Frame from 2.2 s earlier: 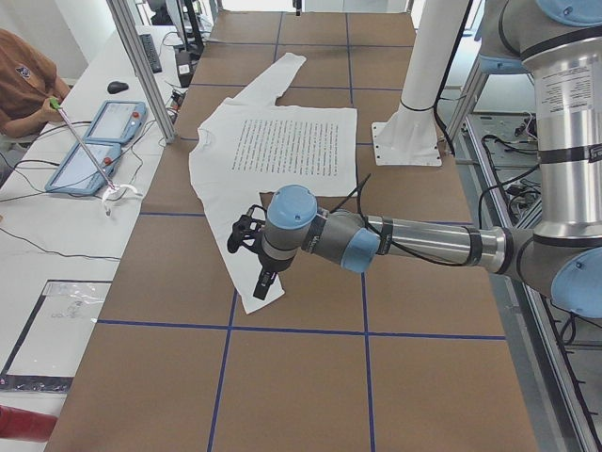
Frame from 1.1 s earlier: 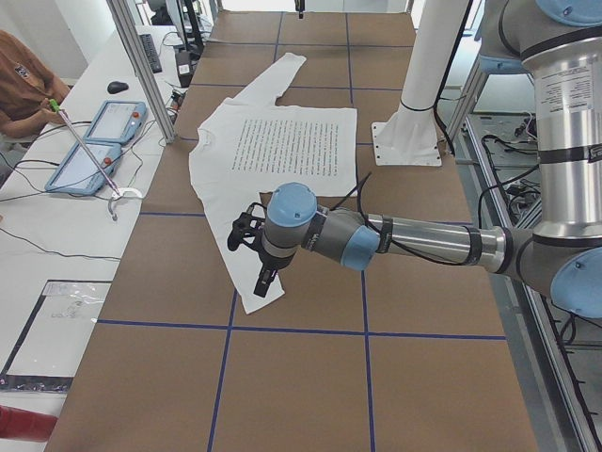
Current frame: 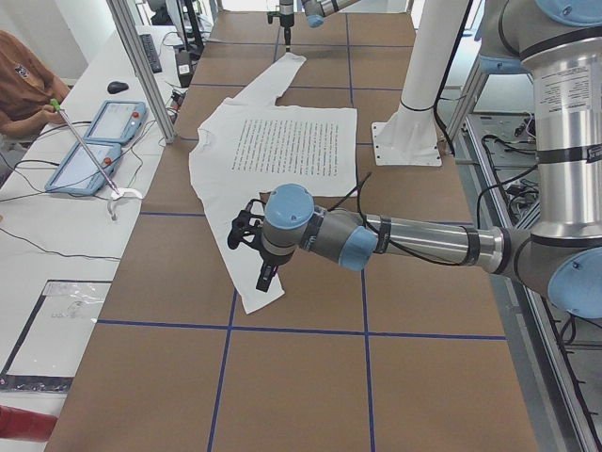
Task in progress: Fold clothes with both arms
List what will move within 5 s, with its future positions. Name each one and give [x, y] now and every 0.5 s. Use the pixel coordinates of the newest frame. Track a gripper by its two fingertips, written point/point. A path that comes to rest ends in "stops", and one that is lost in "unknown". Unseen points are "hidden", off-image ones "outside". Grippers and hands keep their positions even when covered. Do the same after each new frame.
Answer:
robot's right gripper: [289, 53]/[288, 46] [288, 57]/[288, 51] [289, 57]/[289, 55] [287, 55]/[287, 55] [280, 55]/[280, 55] [264, 81]/[264, 81] [248, 112]/[248, 112] [253, 142]/[253, 142] [256, 149]/[256, 149] [260, 155]/[260, 155] [255, 156]/[261, 154]

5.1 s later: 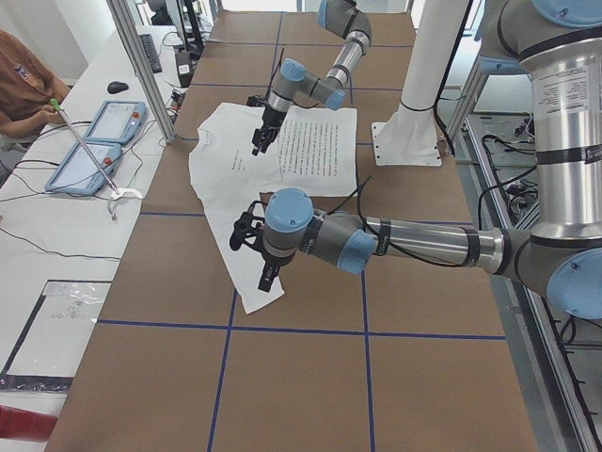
robot's left gripper: [266, 283]/[278, 253] [257, 308]/[269, 278] [238, 313]/[249, 285] [251, 308]/[259, 284] [256, 311]/[262, 289] [258, 311]/[263, 293] [259, 310]/[263, 295] [259, 299]/[259, 299] [253, 294]/[253, 294] [237, 310]/[243, 294] [240, 314]/[245, 297]
robot's right gripper: [255, 156]/[262, 153] [250, 148]/[263, 146] [259, 123]/[272, 123] [264, 104]/[276, 105] [264, 103]/[276, 104] stops

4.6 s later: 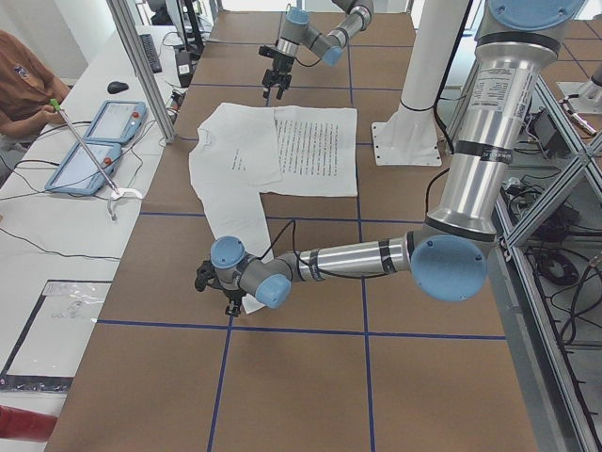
white long-sleeve printed shirt: [263, 170] [263, 170] [263, 170] [263, 170] [263, 170] [263, 170] [263, 170] [264, 168] [265, 166] [267, 162] [270, 155]
robot's left gripper: [238, 312]/[243, 295] [240, 314]/[245, 298] [242, 317]/[247, 300] [242, 316]/[247, 300] [248, 313]/[253, 297] [251, 316]/[256, 299] [252, 315]/[256, 301] [254, 304]/[254, 304] [253, 265]/[254, 265] [263, 173]/[263, 172] [272, 109]/[272, 109]
robot's right gripper: [265, 99]/[278, 100] [266, 99]/[278, 100] [266, 99]/[278, 100] [266, 99]/[278, 100] [266, 100]/[278, 101] [266, 98]/[279, 100] [267, 96]/[279, 98] [268, 95]/[280, 97] [269, 92]/[281, 93] [264, 68]/[275, 68] [265, 46]/[275, 46]

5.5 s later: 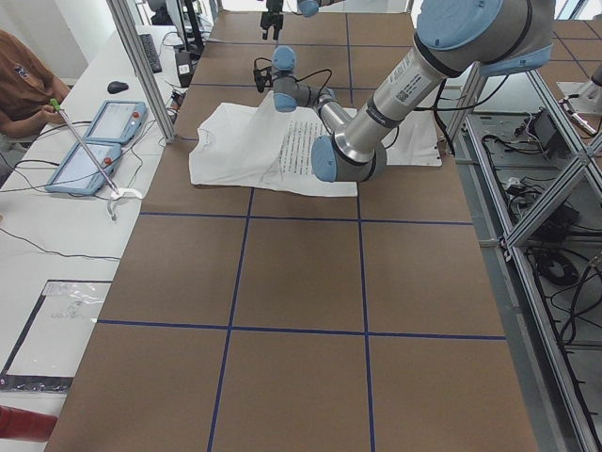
robot's left gripper: [278, 93]/[278, 92] [287, 94]/[287, 94] [288, 98]/[287, 92] [287, 107]/[284, 91] [278, 128]/[278, 112] [267, 137]/[267, 120] [266, 138]/[266, 121] [266, 140]/[267, 123] [266, 141]/[267, 123] [266, 141]/[267, 123] [274, 150]/[273, 132]
robot's right gripper: [265, 41]/[275, 41] [265, 40]/[275, 40] [265, 41]/[275, 41] [272, 54]/[283, 54] [306, 83]/[318, 81] [337, 104]/[348, 99] [344, 110]/[355, 105] [348, 112]/[358, 107] [350, 113]/[359, 109] [353, 112]/[355, 111] [354, 110]/[354, 110]

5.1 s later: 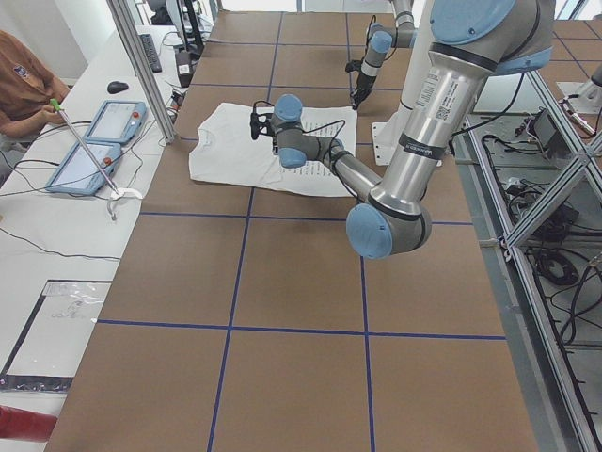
robot's left gripper: [277, 152]/[276, 134] [320, 169]/[317, 153] [338, 189]/[333, 174] [348, 195]/[343, 180] [356, 196]/[351, 182] [355, 196]/[352, 187] [355, 190]/[355, 190] [366, 171]/[366, 171] [376, 154]/[376, 154] [364, 147]/[364, 147] [300, 149]/[300, 149]
robot's right gripper: [354, 110]/[354, 110] [353, 109]/[354, 108] [352, 108]/[353, 108] [352, 108]/[352, 108] [352, 108]/[352, 108] [352, 108]/[352, 108] [352, 108]/[353, 108] [357, 103]/[357, 103] [363, 94]/[363, 94] [351, 87]/[352, 87] [314, 86]/[314, 85]

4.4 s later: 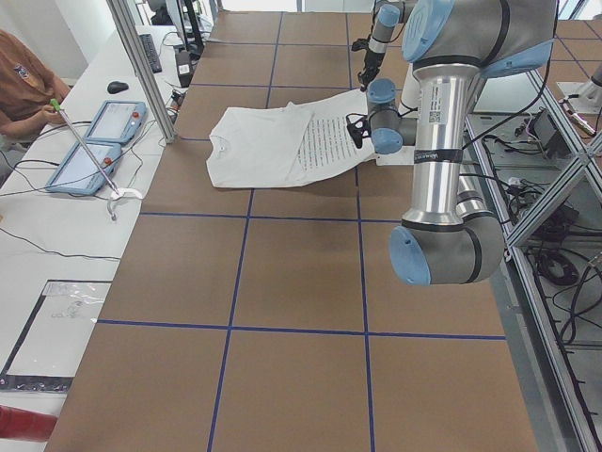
white long-sleeve printed shirt: [287, 143] [275, 146] [265, 148] [258, 147] [252, 146] stops
robot's left gripper: [372, 149]/[372, 149] [318, 146]/[318, 146] [267, 154]/[267, 154] [236, 160]/[236, 160] [218, 175]/[218, 175] [214, 181]/[214, 181] [214, 181]/[214, 181] [213, 184]/[213, 178] stops
robot's right gripper: [356, 88]/[356, 88] [326, 86]/[326, 86] [286, 83]/[286, 83] [259, 84]/[259, 84] [244, 96]/[244, 96] [239, 101]/[240, 101] [238, 102]/[239, 102] [236, 102]/[237, 101] [231, 98]/[241, 94] [264, 101]/[274, 97] [284, 104]/[295, 101]

